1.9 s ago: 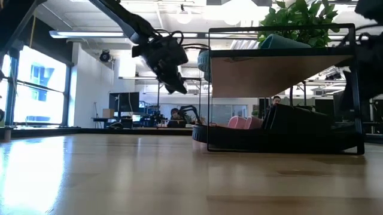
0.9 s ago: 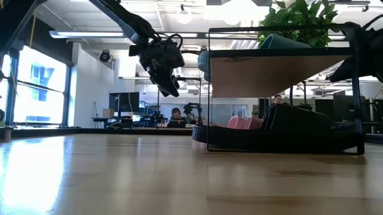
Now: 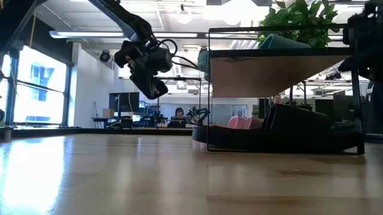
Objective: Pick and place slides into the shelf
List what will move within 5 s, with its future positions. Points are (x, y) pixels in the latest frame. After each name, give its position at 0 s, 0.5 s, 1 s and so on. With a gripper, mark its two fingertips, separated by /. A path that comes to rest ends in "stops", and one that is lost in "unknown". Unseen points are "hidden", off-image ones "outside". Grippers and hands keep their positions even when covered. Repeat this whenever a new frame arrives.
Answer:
robot's left gripper: (151, 96)/(151, 96) (156, 105)/(156, 105) (171, 120)/(171, 120) (183, 122)/(183, 122) (174, 136)/(174, 136) (191, 132)/(191, 132) (196, 130)/(196, 130) (195, 133)/(195, 133) (188, 139)/(188, 139) (173, 108)/(173, 108) (183, 110)/(183, 110)
robot's right gripper: (341, 78)/(341, 78) (345, 95)/(345, 95) (344, 111)/(344, 111) (348, 133)/(348, 133) (343, 140)/(343, 140) (342, 140)/(342, 140) (337, 136)/(337, 136) (330, 131)/(330, 131) (339, 138)/(339, 138) (342, 139)/(342, 139) (339, 137)/(339, 137)

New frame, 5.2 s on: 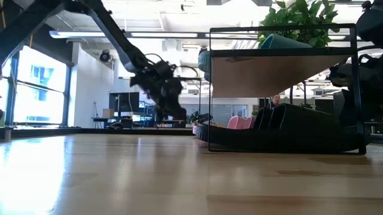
robot's left gripper: (187, 117)/(187, 117) (191, 123)/(191, 123) (190, 126)/(190, 126) (191, 130)/(191, 130) (196, 126)/(196, 126) (198, 128)/(198, 128) (190, 127)/(190, 127) (192, 84)/(192, 84) (197, 68)/(197, 68) outside outside
robot's right gripper: (339, 137)/(339, 137) (337, 136)/(337, 136) (336, 136)/(336, 136) (336, 135)/(336, 135) (336, 135)/(336, 135) (336, 135)/(336, 135) (336, 136)/(336, 136) (375, 151)/(375, 151) outside outside outside

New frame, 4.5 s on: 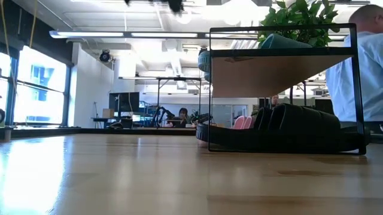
robot's left gripper: outside outside outside outside outside outside outside (101, 25)/(101, 25) (106, 46)/(106, 46) (106, 67)/(106, 67) (106, 67)/(106, 67)
robot's right gripper: outside outside outside outside outside outside outside (300, 22)/(300, 22) (296, 39)/(296, 39) (294, 51)/(294, 51) (292, 56)/(292, 56)

